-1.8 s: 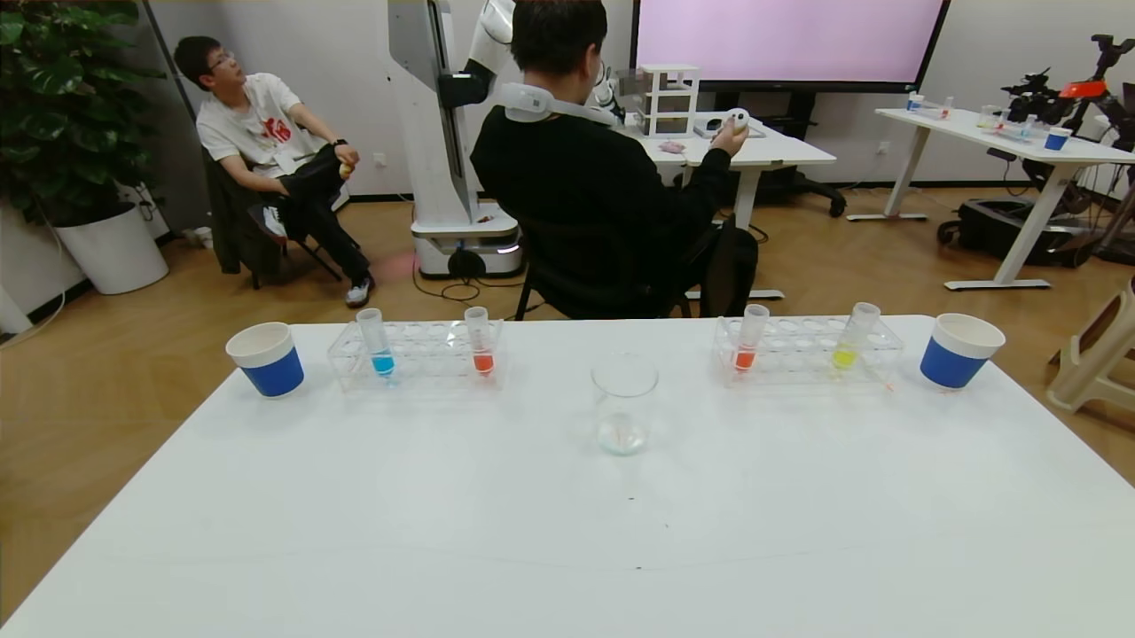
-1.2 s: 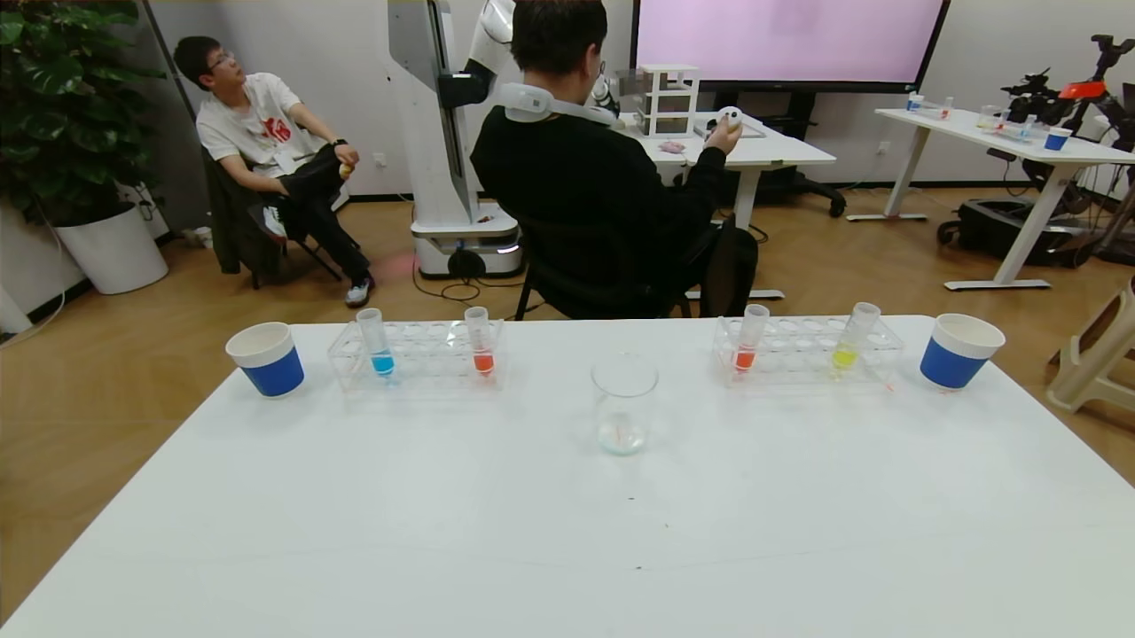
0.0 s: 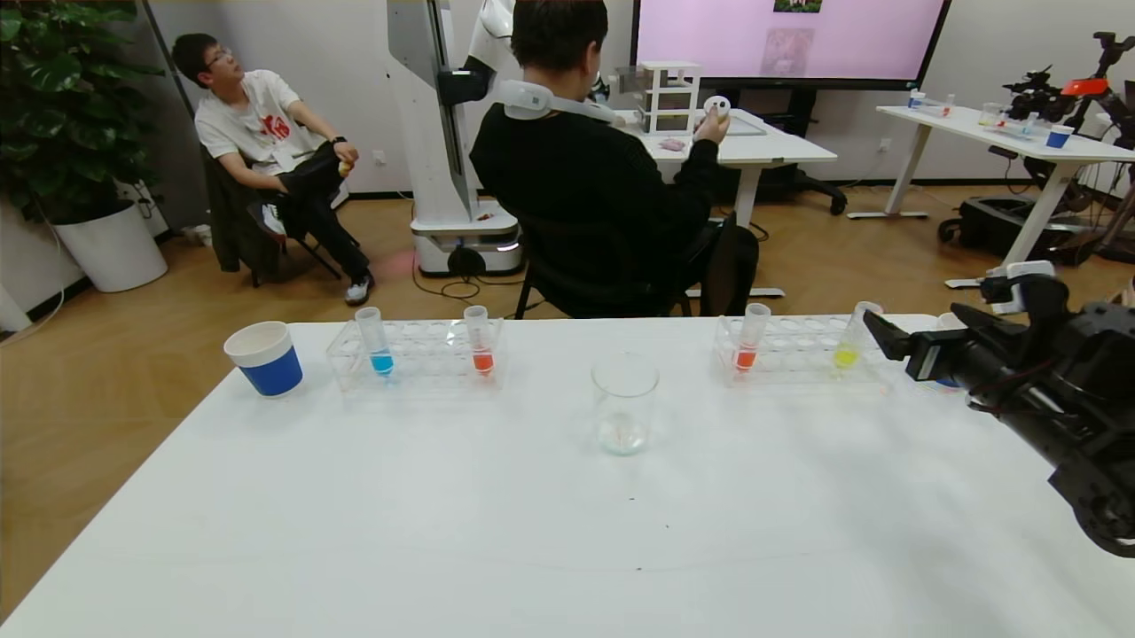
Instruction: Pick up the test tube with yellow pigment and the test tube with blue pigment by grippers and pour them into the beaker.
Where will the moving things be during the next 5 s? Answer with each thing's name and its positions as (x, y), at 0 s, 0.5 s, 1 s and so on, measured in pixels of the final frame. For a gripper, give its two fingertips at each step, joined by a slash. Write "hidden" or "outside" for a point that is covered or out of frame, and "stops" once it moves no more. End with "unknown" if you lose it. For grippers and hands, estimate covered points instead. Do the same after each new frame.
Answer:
test tube with yellow pigment: (855, 340) (855, 340) (855, 339) (856, 336) (869, 312) (882, 289) (790, 258) (694, 263) (666, 283) (645, 296) (636, 297)
right gripper: (867, 314)/(954, 307) (839, 329)/(919, 325) (840, 320)/(896, 320) (844, 309)/(879, 313) (858, 285)/(896, 291) (872, 262)/(911, 267) (775, 234)/(815, 232) (672, 249)/(709, 238) (643, 285)/(666, 260) (625, 309)/(638, 275) (617, 316)/(625, 282)

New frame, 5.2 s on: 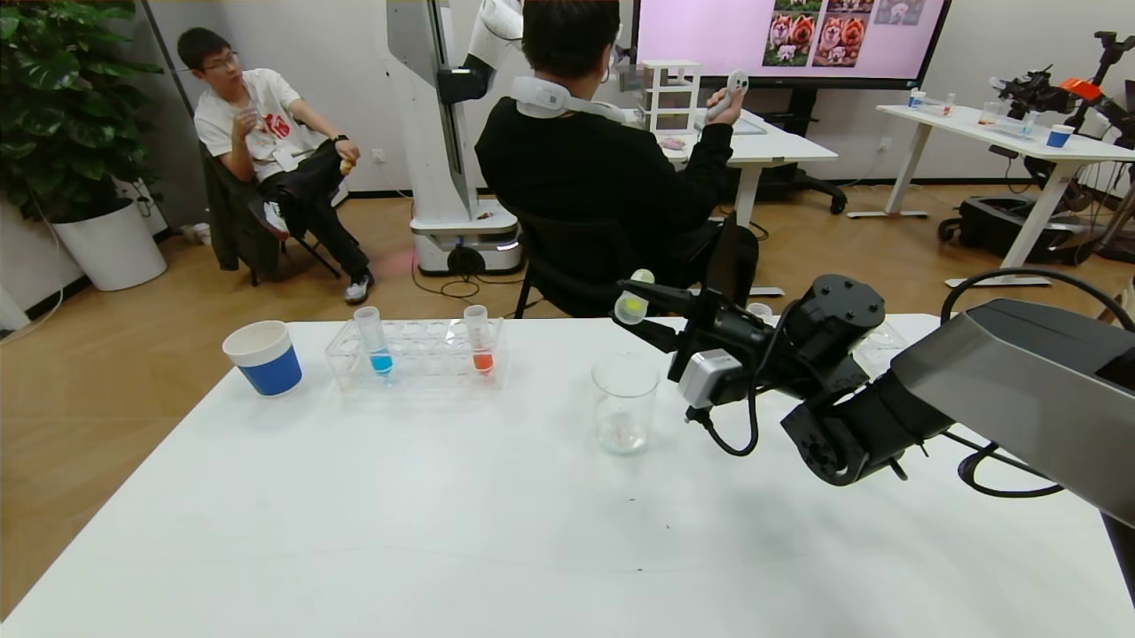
test tube with yellow pigment: (635, 296) (644, 299) (645, 297) (643, 293) (635, 296) (649, 273) (706, 222) (781, 242) (855, 263) (924, 278) (974, 275)
right gripper: (615, 317)/(621, 284) (625, 320)/(629, 289) (626, 320)/(629, 291) (623, 319)/(625, 292) (614, 324)/(616, 299) (627, 296)/(634, 269) (684, 227)/(704, 199) (762, 236)/(788, 219) (840, 244)/(873, 240) (912, 250)/(949, 255) (962, 247)/(1001, 252)

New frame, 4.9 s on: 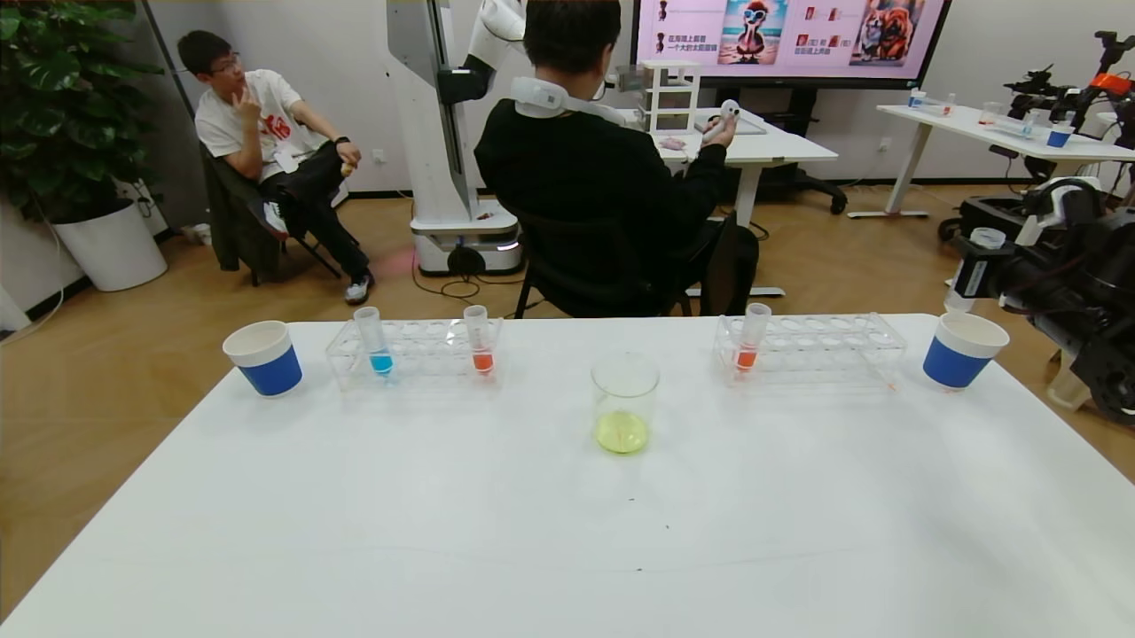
test tube with yellow pigment: (970, 273) (983, 281) (971, 295) (966, 315) (970, 312) (966, 334) stops
right gripper: (958, 245)/(997, 250) (973, 253)/(1012, 258) (964, 267)/(1001, 272) (957, 285)/(994, 292) (964, 280)/(1004, 287) (939, 271)/(1014, 281) (850, 241)/(936, 236) outside outside outside outside

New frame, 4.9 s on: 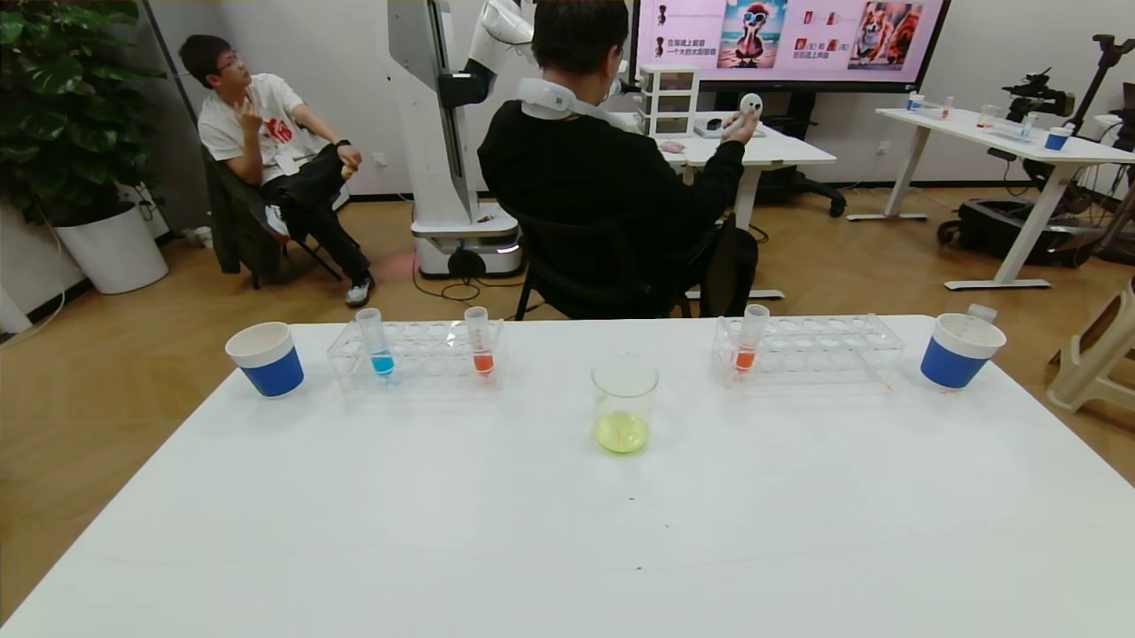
left gripper: outside outside outside outside outside (35, 341)/(153, 351) (184, 313)/(294, 321) (302, 330)/(388, 333) (322, 331)/(402, 331) (333, 324)/(407, 323) (341, 322)/(396, 319)

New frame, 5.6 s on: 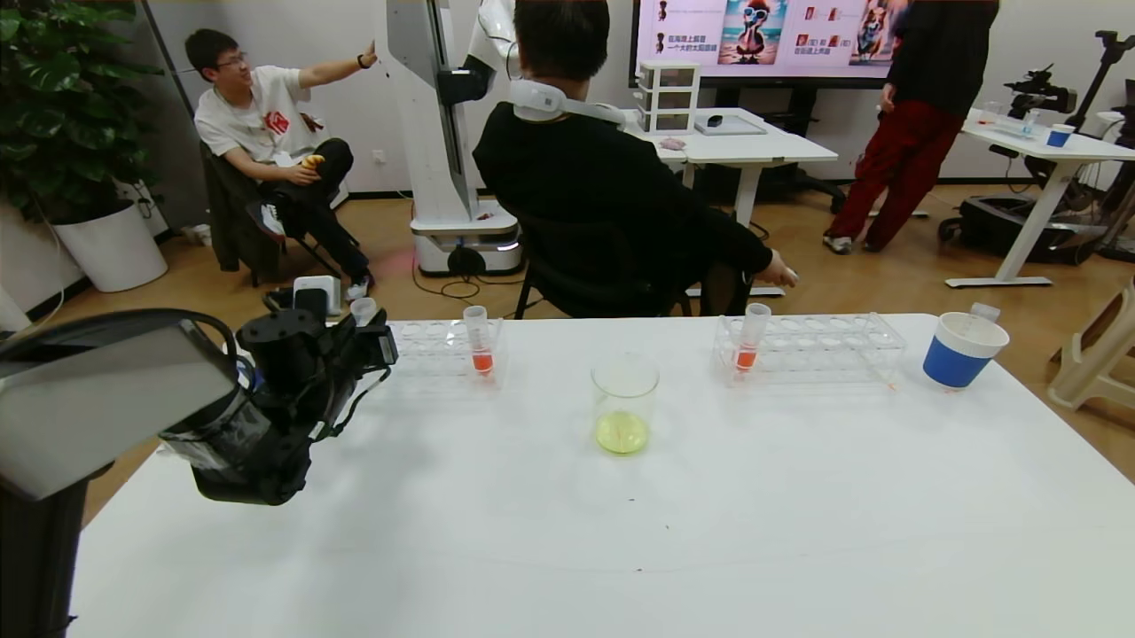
test tube with blue pigment: (372, 337) (364, 309) (434, 298) (510, 288) (580, 281) (603, 288) (617, 298) stops
left gripper: (351, 319)/(383, 314) (341, 291)/(375, 285) (417, 281)/(449, 284) (500, 272)/(530, 285) (575, 265)/(601, 287) (606, 270)/(614, 297) (629, 282)/(628, 315) (630, 292)/(627, 324) stops

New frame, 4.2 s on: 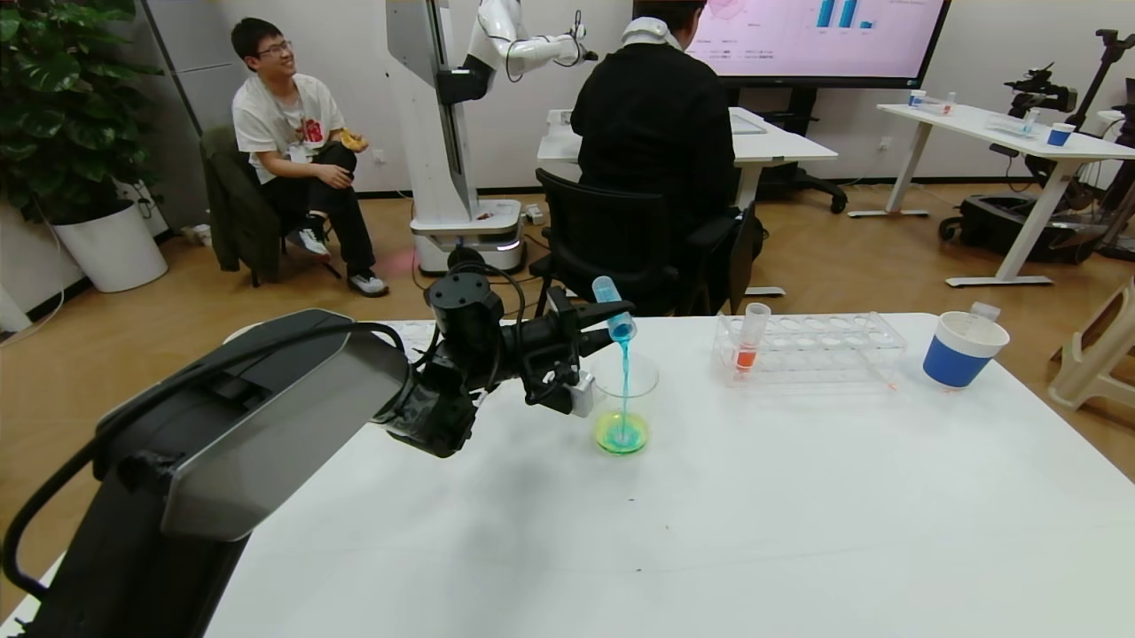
test tube with blue pigment: (614, 310) (612, 305) (611, 300) (588, 253) hidden hidden (357, 262) (261, 271) (247, 285) (242, 310) (252, 332)
left gripper: (631, 305)/(626, 333) (631, 300)/(625, 329) (630, 296)/(623, 326) (588, 235)/(602, 262) (541, 213)/(571, 216) (478, 206)/(510, 206) (351, 237)/(384, 232) (233, 249)/(267, 246) (218, 266)/(250, 260) (215, 291)/(247, 285) (224, 311)/(261, 304)

